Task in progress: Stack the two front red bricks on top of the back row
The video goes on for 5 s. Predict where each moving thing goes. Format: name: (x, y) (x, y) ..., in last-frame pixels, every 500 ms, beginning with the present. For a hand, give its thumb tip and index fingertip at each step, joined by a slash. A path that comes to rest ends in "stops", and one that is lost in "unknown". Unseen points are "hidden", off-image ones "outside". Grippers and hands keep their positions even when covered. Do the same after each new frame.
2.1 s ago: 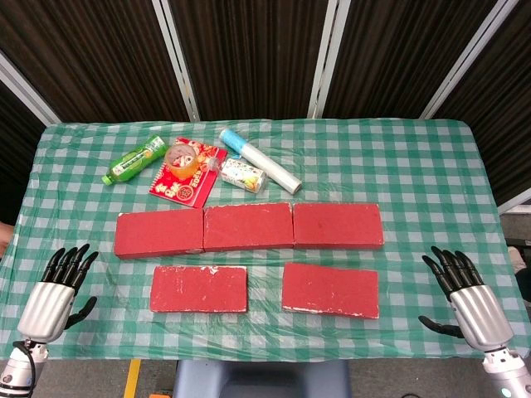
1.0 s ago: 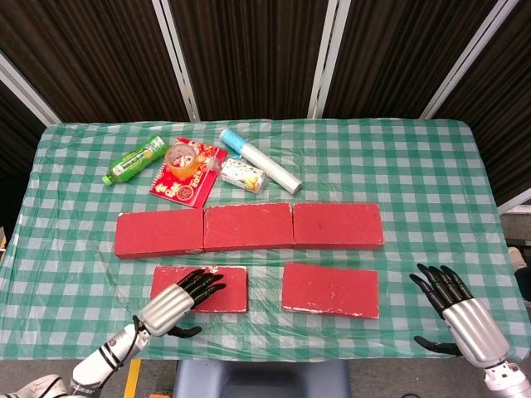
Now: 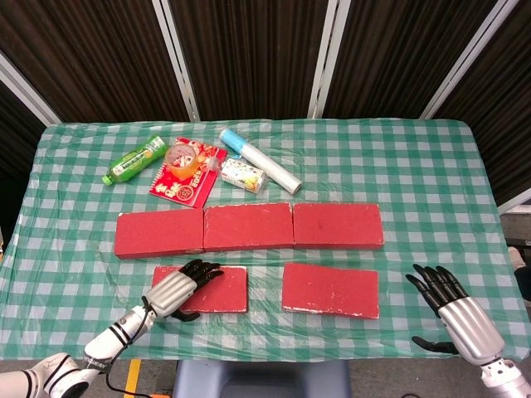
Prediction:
red brick: (199, 289) (198, 287) (196, 284) (195, 253) (196, 224) (200, 218) (205, 223) stops
left robot hand: (199, 314)/(223, 272) (197, 313)/(220, 269) (195, 310)/(218, 264) (195, 278)/(217, 231) (198, 248)/(217, 200) (202, 241)/(219, 194) (206, 245)/(224, 199) (206, 246)/(223, 200) stops
right robot hand: (412, 337)/(406, 275) (411, 337)/(405, 274) (411, 337)/(404, 274) (412, 332)/(407, 270) (414, 326)/(411, 265) (416, 324)/(415, 263) stops

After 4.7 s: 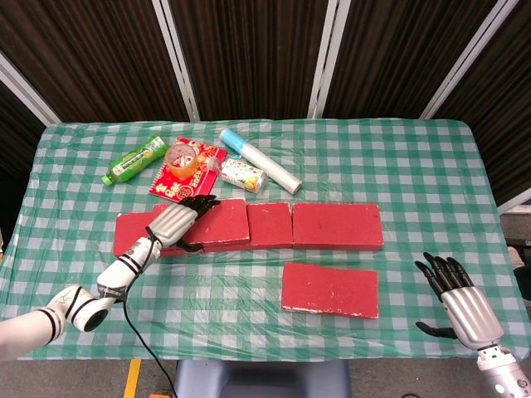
red brick: (330, 290) (330, 290) (330, 290) (330, 290) (330, 291) (327, 287) (322, 255) (315, 229) (308, 213) (301, 218) (299, 219)
left robot hand: (202, 246)/(221, 201) (201, 247)/(221, 203) (154, 271)/(169, 226) (120, 291)/(130, 246) (119, 294)/(128, 248) (117, 292)/(126, 247) (113, 290)/(120, 244) (107, 285)/(113, 240) (102, 280)/(108, 235) stops
right robot hand: (416, 323)/(415, 262) (414, 323)/(413, 262) (390, 326)/(385, 265) (355, 325)/(347, 267) (337, 319)/(329, 264) (335, 314)/(325, 262) (332, 282)/(320, 230) (325, 254)/(311, 205) (317, 234)/(301, 189) (311, 238)/(294, 194) (308, 239)/(291, 192)

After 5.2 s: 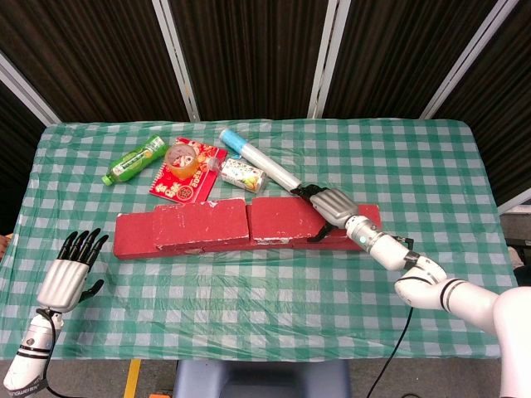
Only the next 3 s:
right robot hand: (307, 240)/(290, 191) (309, 240)/(293, 192) (313, 238)/(299, 188) (329, 238)/(317, 189) (358, 245)/(348, 205) (358, 249)/(349, 211) (346, 251)/(338, 212)

